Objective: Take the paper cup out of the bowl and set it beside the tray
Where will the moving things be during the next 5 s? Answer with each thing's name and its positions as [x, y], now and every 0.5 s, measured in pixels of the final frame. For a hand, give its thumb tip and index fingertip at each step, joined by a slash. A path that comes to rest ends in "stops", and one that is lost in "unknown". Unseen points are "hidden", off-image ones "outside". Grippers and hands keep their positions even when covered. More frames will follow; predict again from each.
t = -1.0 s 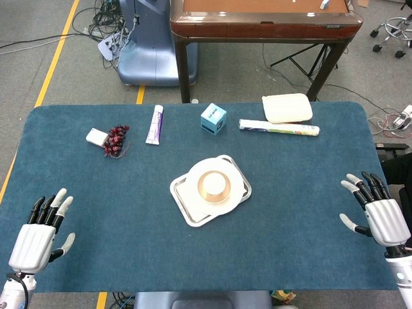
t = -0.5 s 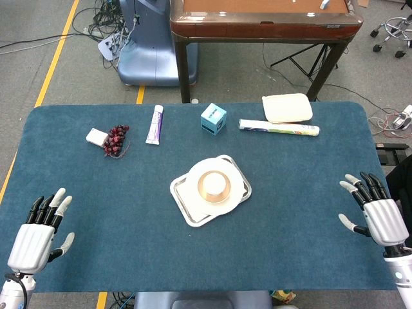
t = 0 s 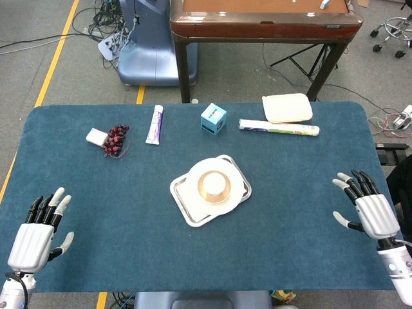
white paper cup: [214, 184] [214, 184] [214, 184] [214, 184] [214, 184] [214, 184] [214, 184] [214, 185] [215, 186] [213, 182] [232, 180]
left robot hand: [71, 233]/[70, 196] [68, 230]/[64, 194] [64, 228]/[60, 192] [62, 227]/[57, 190] [59, 227]/[52, 190] [55, 227]/[48, 189] [53, 227]/[44, 189] [52, 227]/[43, 189] [52, 227]/[44, 190] [54, 228]/[46, 191] [58, 228]/[52, 191]
right robot hand: [334, 212]/[333, 181] [324, 202]/[321, 171] [300, 199]/[291, 166] [276, 198]/[262, 164] [251, 195]/[236, 163] [230, 194]/[212, 162] [221, 196]/[204, 166] [218, 197]/[202, 169] [217, 196]/[206, 171] [216, 192]/[205, 170] [234, 191]/[224, 168]

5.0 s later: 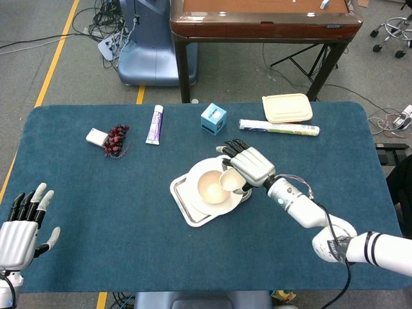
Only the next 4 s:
white paper cup: [232, 180] [263, 200] [271, 209] [265, 210] [261, 208] stops
left robot hand: [58, 228]/[52, 191] [64, 229]/[60, 192] [64, 230]/[60, 194] [62, 230]/[56, 193] [61, 230]/[55, 192] [63, 230]/[57, 193] [69, 231]/[67, 195] [75, 232]/[75, 196] [77, 232]/[77, 196]
right robot hand: [234, 191]/[224, 168] [265, 211]/[255, 187] [272, 220]/[263, 197] [267, 222]/[258, 200] [266, 220]/[252, 192] [277, 218]/[259, 182] [315, 215]/[307, 173] [353, 217]/[358, 175] [360, 222]/[370, 180]

